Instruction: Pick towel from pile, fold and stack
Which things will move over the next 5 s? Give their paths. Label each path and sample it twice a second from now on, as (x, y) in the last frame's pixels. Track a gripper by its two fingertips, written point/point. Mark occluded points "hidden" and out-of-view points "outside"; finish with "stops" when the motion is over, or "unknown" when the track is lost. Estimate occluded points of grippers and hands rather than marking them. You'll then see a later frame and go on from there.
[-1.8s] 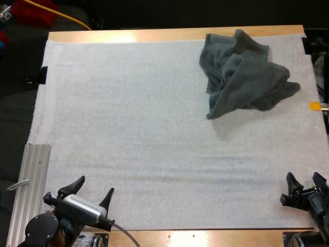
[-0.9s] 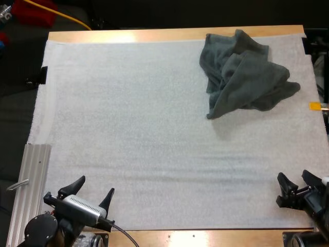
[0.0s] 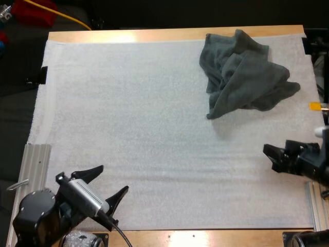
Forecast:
dark gray towel: (252, 85) (252, 85) (252, 85) (252, 85) (252, 85) (252, 85) (252, 86) (253, 87) (228, 95) (203, 103) (178, 111)
robot's left gripper: (105, 171)/(127, 188) (112, 165)/(133, 181) stops
robot's right gripper: (265, 147)/(287, 137) (235, 124)/(257, 119) (220, 112)/(240, 113) (211, 104)/(231, 107) (212, 106)/(231, 110) (218, 108)/(224, 110) (219, 106)/(220, 106) (234, 101)/(234, 101) (236, 72)/(237, 72) (213, 65)/(214, 64) (175, 76)/(176, 75)

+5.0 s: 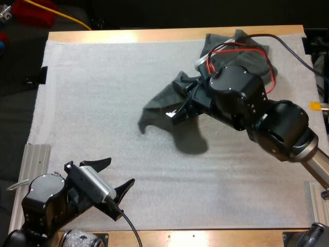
dark gray towel: (178, 111) (184, 127) (190, 143) (199, 148) (207, 150) (202, 149) (193, 147) (194, 149) (194, 149) (193, 149) (180, 129)
robot's left gripper: (112, 164)/(133, 180) (112, 164)/(133, 180) (112, 164)/(133, 180) (112, 164)/(133, 180) (132, 158)/(148, 173) (136, 158)/(152, 172) stops
robot's right gripper: (175, 76)/(176, 75) (172, 99)/(172, 98) (210, 134)/(211, 134) (251, 147)/(251, 146) (251, 147)/(251, 146) (223, 141)/(223, 141) (194, 88)/(195, 87) (189, 93)/(192, 91) (206, 154)/(221, 143) (201, 160)/(217, 154) (181, 122)/(181, 121)

